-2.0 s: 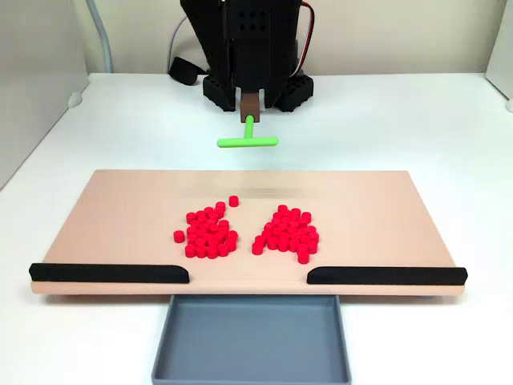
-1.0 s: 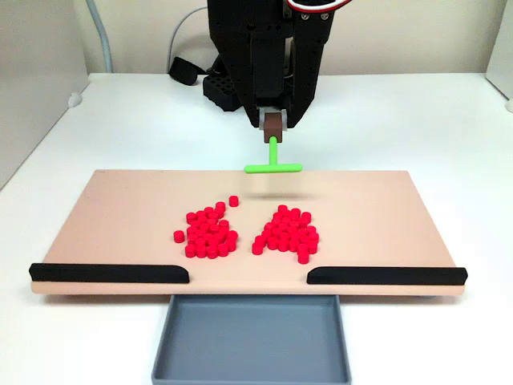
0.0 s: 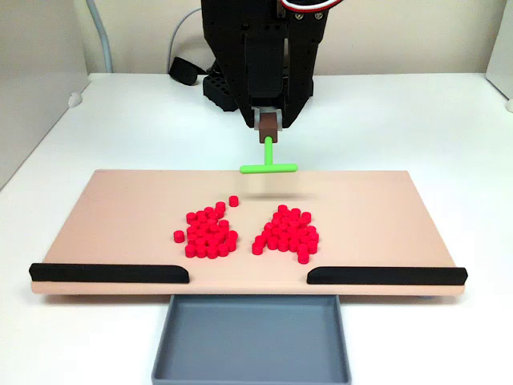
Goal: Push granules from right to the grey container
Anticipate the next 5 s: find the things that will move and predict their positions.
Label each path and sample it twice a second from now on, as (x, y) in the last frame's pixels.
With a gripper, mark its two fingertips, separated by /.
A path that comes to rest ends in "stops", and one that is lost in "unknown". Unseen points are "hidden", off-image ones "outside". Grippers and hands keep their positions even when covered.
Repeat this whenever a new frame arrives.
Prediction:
green T-shaped pusher with brown handle: (269, 148) (269, 148) (256, 147) (191, 133) (138, 138) (113, 162) (114, 184) (118, 202) (128, 218) (136, 224) (143, 228)
gripper: (256, 122)/(265, 122) (256, 122)/(264, 122) (243, 122)/(252, 122) (170, 115)/(179, 113) (110, 125)/(118, 122) (69, 151)/(77, 146) (74, 179)/(81, 174) (78, 198)/(85, 193) (85, 214)/(92, 208) (90, 227)/(97, 220) (101, 230)/(107, 222)

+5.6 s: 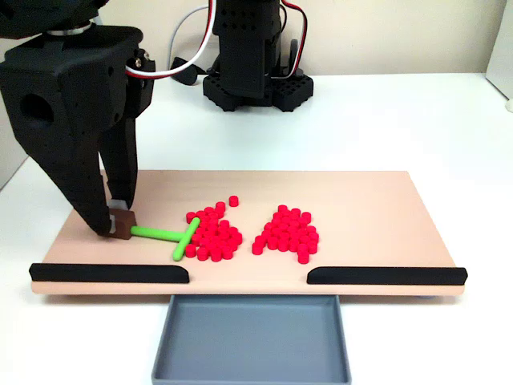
green T-shaped pusher with brown handle: (151, 233) (157, 233) (161, 235) (165, 238) (169, 241) (174, 243) (179, 247) (184, 251) (185, 253) (193, 257) (196, 260)
pile of red cylindrical granules: (213, 234) (216, 235) (219, 236) (221, 237) (224, 238) (226, 239) (228, 240) (230, 242) (231, 244) (233, 248) (233, 250)
gripper: (110, 231)/(115, 225) (116, 233)/(121, 226) (116, 233)/(122, 226) (120, 234)/(127, 227) (125, 235)/(133, 228) (134, 236)/(142, 229) (140, 236)/(149, 230) (143, 237)/(151, 232) (148, 238)/(158, 232) (158, 238)/(167, 234) (159, 237)/(168, 234)

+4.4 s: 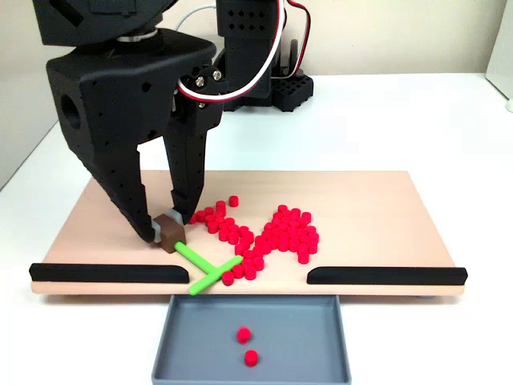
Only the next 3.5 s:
green T-shaped pusher with brown handle: (192, 256) (193, 259) (206, 261) (196, 217) (220, 145) (241, 115) (246, 112) (247, 113)
gripper: (156, 238)/(165, 234) (159, 238)/(169, 233) (173, 239)/(183, 235) (167, 200)/(178, 198) (203, 122)/(213, 122) (236, 95)/(245, 96) (237, 92)/(246, 92) (240, 101)/(249, 101)

